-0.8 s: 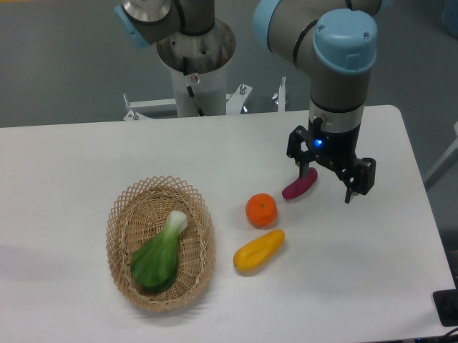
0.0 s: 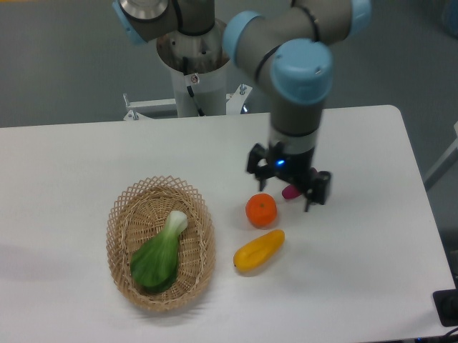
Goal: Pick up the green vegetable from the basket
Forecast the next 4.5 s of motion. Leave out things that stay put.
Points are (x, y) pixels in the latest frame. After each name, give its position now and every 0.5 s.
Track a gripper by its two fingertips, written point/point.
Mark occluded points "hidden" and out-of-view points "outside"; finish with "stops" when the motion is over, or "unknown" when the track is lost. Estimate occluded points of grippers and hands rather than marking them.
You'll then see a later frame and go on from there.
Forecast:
green bok choy: (158, 256) (158, 256) (158, 256) (158, 256) (156, 257) (173, 253) (205, 245) (255, 229) (303, 209) (327, 198)
gripper: (307, 207)/(265, 188) (237, 216)/(199, 202) (200, 225)/(166, 209) (187, 229)/(155, 212) (182, 235)/(161, 224) (177, 235)/(167, 229) (203, 229)/(191, 222) (283, 202)/(269, 195) (344, 178)/(331, 170) (352, 176)/(338, 168)

